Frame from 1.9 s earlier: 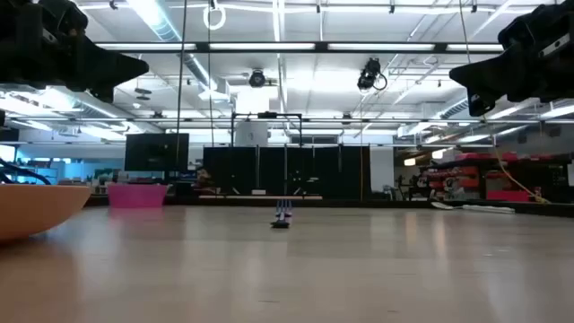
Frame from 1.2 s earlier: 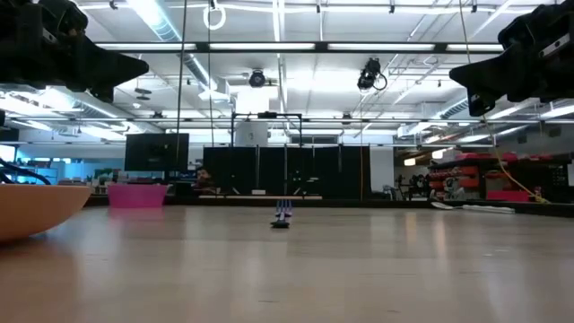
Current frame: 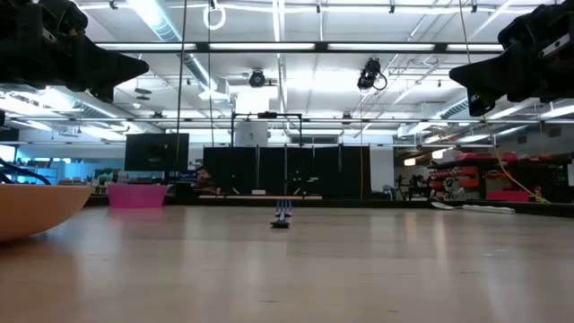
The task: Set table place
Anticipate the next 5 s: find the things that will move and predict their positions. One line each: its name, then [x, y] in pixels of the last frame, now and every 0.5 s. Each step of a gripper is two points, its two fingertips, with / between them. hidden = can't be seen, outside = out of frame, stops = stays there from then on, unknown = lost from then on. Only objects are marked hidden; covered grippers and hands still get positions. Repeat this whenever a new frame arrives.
robot's left gripper: [147, 70]/[146, 69] [147, 70]/[146, 69] [147, 71]/[146, 70] [147, 58]/[147, 58] [153, 62]/[153, 62] [154, 93]/[154, 93] [145, 114]/[143, 112] [93, 160]/[83, 154] [66, 184]/[54, 180] [59, 191]/[46, 187] [38, 188]/[27, 183]

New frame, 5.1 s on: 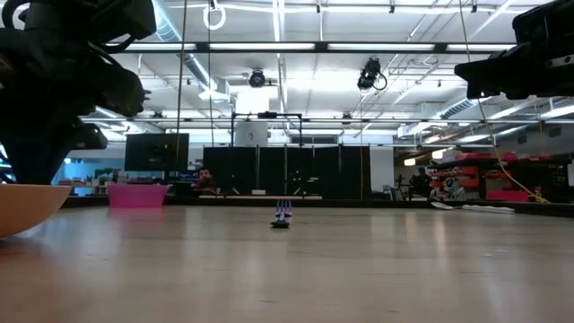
orange plate: [22, 209] [22, 209] [32, 213] [55, 213] [81, 204] [106, 204] [116, 205] stops
robot's left gripper: [38, 188]/[28, 183] [28, 190]/[18, 185] outside [69, 190]/[68, 190] [134, 177]/[133, 177] [152, 192]/[152, 192] [151, 201]/[150, 201] [152, 175]/[151, 174] [151, 167]/[157, 168] stops
robot's right gripper: [455, 71]/[455, 71] [455, 72]/[455, 72] [455, 72]/[455, 72] [455, 56]/[454, 56] [419, 60]/[419, 60] [389, 71]/[389, 71] [390, 69]/[390, 69] [390, 69]/[389, 69] [390, 69]/[389, 69] [386, 73]/[386, 73] [354, 50]/[354, 50]

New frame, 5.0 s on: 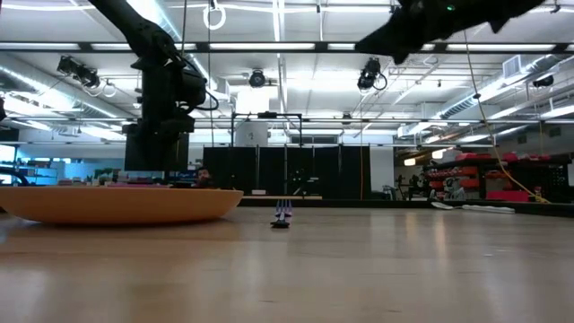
pink bowl: [137, 196] [137, 196] [137, 196] [138, 195] [140, 193] [144, 174] [145, 168] [149, 173] [144, 180] [143, 184] [143, 188]
robot's left gripper: [150, 168]/[159, 169] [152, 168]/[161, 169] [153, 182]/[162, 183] [151, 194]/[158, 196] [150, 193]/[150, 193] [151, 172]/[152, 173] [149, 166]/[149, 166] [153, 169]/[152, 169] [139, 181]/[139, 181] [140, 180]/[138, 181] [139, 172]/[135, 171]
robot's right gripper: [354, 50]/[354, 50] [307, 63]/[307, 63] [305, 61]/[305, 61] [307, 58]/[307, 58] [308, 57]/[308, 57] [308, 57]/[308, 57] [308, 57]/[308, 57] [308, 57]/[308, 57] [308, 57]/[308, 57] [308, 57]/[308, 57] [314, 60]/[314, 60]

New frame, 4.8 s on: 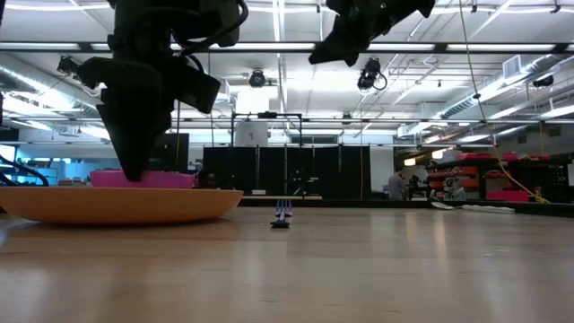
metal spoon with white handle: [473, 208] [473, 208] [473, 208] [473, 208] [473, 208] [473, 208] [471, 208] [465, 207] [457, 207] [451, 206] [446, 205]
robot's left gripper: [137, 180]/[134, 180] [146, 146]/[143, 142] [168, 124]/[167, 121] [178, 122]/[178, 121] [179, 122]/[179, 121] [189, 119]/[189, 117] stops
robot's right gripper: [310, 60]/[310, 60] [329, 54]/[329, 54] [394, 114]/[394, 114] [431, 149]/[431, 149] [442, 175]/[445, 174] [457, 195]/[464, 192] [456, 205]/[465, 202] [455, 213]/[463, 210] [450, 211]/[451, 211] [444, 209]/[444, 209] [437, 207]/[437, 207]

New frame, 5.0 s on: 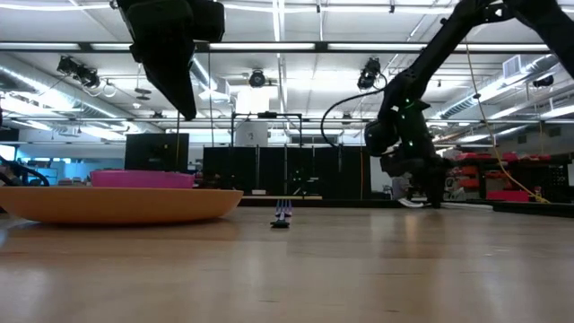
metal spoon with white handle: [446, 205] [411, 168] [369, 124] [345, 97] [330, 78] [327, 75] [322, 70] [318, 65] [314, 60] stops
robot's left gripper: [191, 118]/[192, 115] [199, 115]/[201, 113] [209, 111]/[212, 108] [231, 93]/[238, 93] [292, 90]/[298, 91] [310, 86]/[315, 88] [286, 79]/[291, 78] [294, 92]/[302, 88] [315, 79]/[323, 73] stops
robot's right gripper: [437, 207]/[437, 207] [402, 167]/[402, 167] [365, 126]/[366, 126] [327, 86]/[328, 87] [324, 72]/[325, 73] [325, 72]/[325, 72] [319, 67]/[319, 68] [314, 63]/[314, 63] [308, 56]/[309, 56] stops

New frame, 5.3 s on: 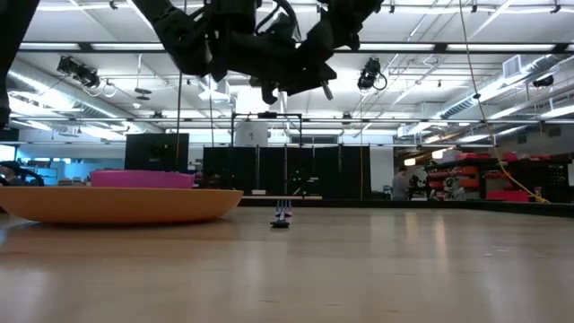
metal spoon with white handle: [313, 58] [313, 58] [314, 60] [311, 62] [273, 56] [213, 52] [152, 80] [107, 109] [85, 128] [78, 139] [70, 150]
robot's left gripper: [327, 81]/[335, 75] [333, 83]/[336, 82] [334, 86]/[336, 85] [329, 96]/[331, 95] [291, 100]/[293, 99] [216, 82]/[217, 80] [129, 97]/[131, 94] [66, 132]/[68, 131] [18, 148]/[19, 148] [10, 163]/[11, 163] [11, 163]/[11, 163]
robot's right gripper: [307, 55]/[307, 55] [307, 55]/[308, 55] [308, 55]/[309, 57] [317, 58]/[320, 63] [350, 53]/[351, 57] [364, 58]/[364, 62] stops

